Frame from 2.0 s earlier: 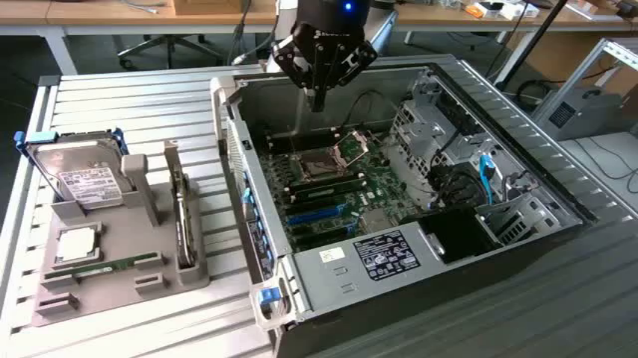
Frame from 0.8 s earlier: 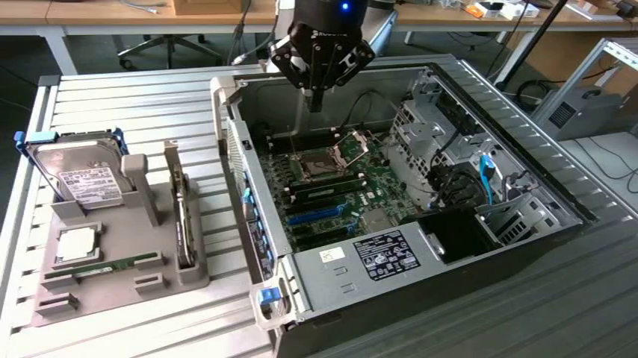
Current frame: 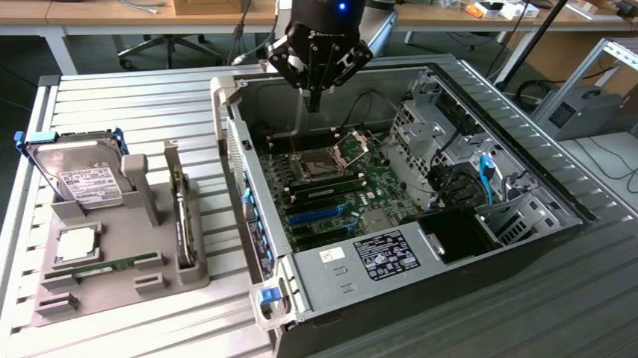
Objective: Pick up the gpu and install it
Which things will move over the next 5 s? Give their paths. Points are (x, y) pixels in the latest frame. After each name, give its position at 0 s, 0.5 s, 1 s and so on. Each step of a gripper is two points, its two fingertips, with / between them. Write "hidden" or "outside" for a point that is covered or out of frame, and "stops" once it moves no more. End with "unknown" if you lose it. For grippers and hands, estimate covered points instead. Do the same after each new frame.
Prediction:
gripper: (311, 103)/(311, 103) (310, 103)/(310, 104) (309, 104)/(309, 104) (308, 104)/(308, 104) (306, 104)/(306, 104) (304, 104)/(304, 104) (302, 105)/(302, 105) (297, 105)/(296, 105) (292, 106)/(291, 106) (289, 107)/(289, 107) (287, 107)/(286, 107)

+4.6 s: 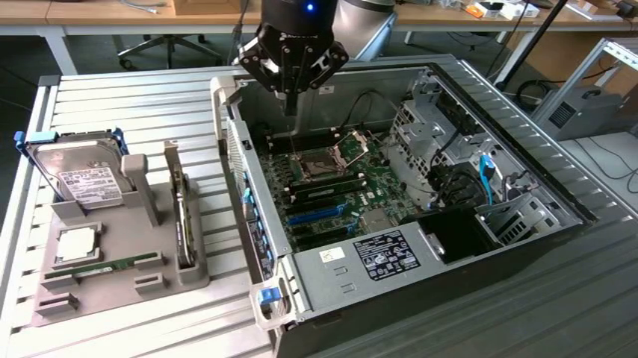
gripper: (289, 107)/(288, 107) (285, 107)/(285, 107) (279, 108)/(279, 108) (275, 109)/(274, 109) (270, 109)/(269, 109) (265, 110)/(265, 110) (261, 111)/(261, 111) (256, 111)/(255, 111) (251, 112)/(251, 112) (244, 113)/(244, 113) (239, 113)/(239, 114)

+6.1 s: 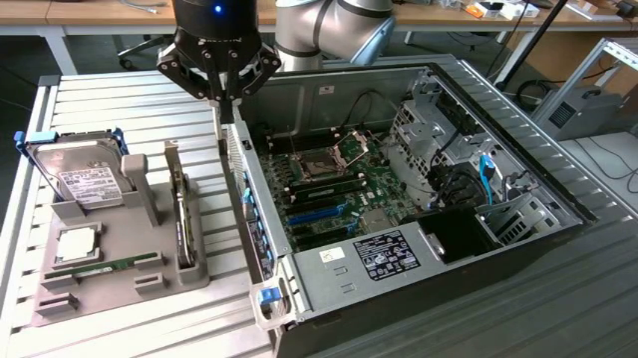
gripper: (226, 115)/(226, 115) (221, 116)/(220, 116) (214, 117)/(213, 117) (205, 118)/(205, 118) (198, 119)/(197, 119) (190, 120)/(189, 120) (184, 120)/(184, 120) (178, 121)/(178, 121) (173, 122)/(172, 122) (169, 122)/(168, 122) (167, 123)/(166, 123)

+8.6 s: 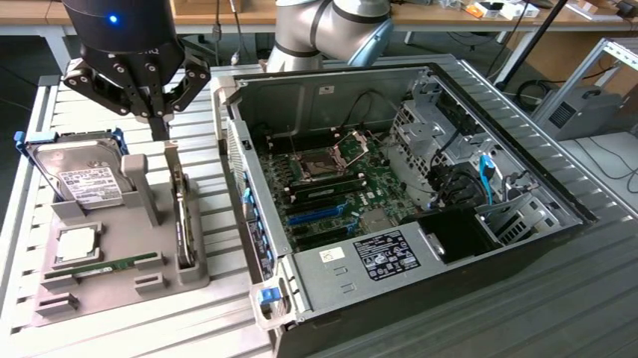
gripper: (161, 132)/(161, 132) (161, 132)/(161, 132) (161, 133)/(160, 133) (160, 137)/(159, 137) (159, 145)/(159, 145) (159, 151)/(159, 151) (159, 153)/(159, 153) (159, 153)/(159, 153) (159, 153)/(159, 153) (164, 153)/(153, 154) (169, 152)/(149, 155)

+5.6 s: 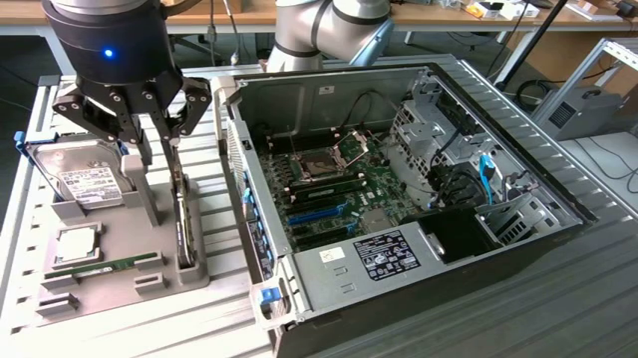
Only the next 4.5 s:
gripper: (169, 154)/(149, 156) (170, 158)/(150, 160) (171, 162)/(152, 164) (171, 163)/(152, 165) (171, 164)/(152, 166) (172, 166)/(153, 168) stops

